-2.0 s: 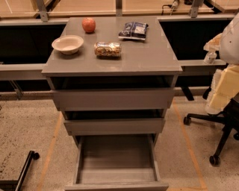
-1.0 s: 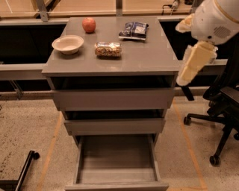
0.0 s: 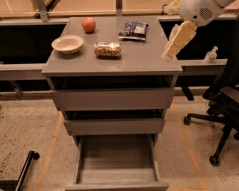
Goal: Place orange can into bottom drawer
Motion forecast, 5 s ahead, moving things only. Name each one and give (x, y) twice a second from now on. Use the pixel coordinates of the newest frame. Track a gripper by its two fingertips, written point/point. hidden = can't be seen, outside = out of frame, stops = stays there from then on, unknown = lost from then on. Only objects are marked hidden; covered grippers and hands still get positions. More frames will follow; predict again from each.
orange soda can: (108, 49) (108, 49) (108, 49) (108, 49) (108, 49) (108, 49) (107, 49) (106, 50) (111, 50) (122, 43) (134, 39)
robot gripper: (165, 58)/(164, 10) (157, 60)/(158, 18) (148, 59)/(152, 25) (136, 63)/(137, 34) (126, 66)/(129, 41) (116, 66)/(118, 42) (106, 63)/(110, 41) (106, 60)/(108, 44) (112, 55)/(113, 43) (125, 49)/(124, 34) (138, 47)/(135, 28)

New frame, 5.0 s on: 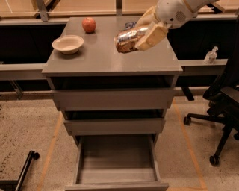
orange soda can: (134, 39) (140, 58) (140, 69) (138, 75) (133, 92) (135, 114) (136, 121) (135, 128) (135, 138) (135, 144) (134, 145)
robot gripper: (138, 47)/(135, 28) (145, 67)/(141, 46) (145, 78)/(139, 58) (143, 84)/(137, 64) (137, 101)/(133, 81) (137, 123)/(135, 104) (139, 129)/(137, 111) (138, 136)/(135, 119) (137, 145)/(135, 130) (138, 151)/(136, 136) (136, 152)/(135, 138)

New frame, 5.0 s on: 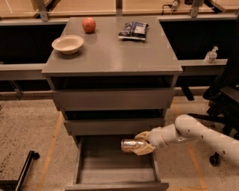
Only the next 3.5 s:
orange soda can: (134, 145) (132, 148) (130, 151) (129, 154) (128, 154) (122, 156) (119, 156) (117, 156)
robot gripper: (136, 152)/(135, 138) (134, 154)/(133, 141) (132, 157)/(131, 144) (130, 159)/(130, 147) (130, 159)/(130, 148) (123, 161)/(124, 151) (119, 161)/(121, 151) (118, 161)/(119, 151)

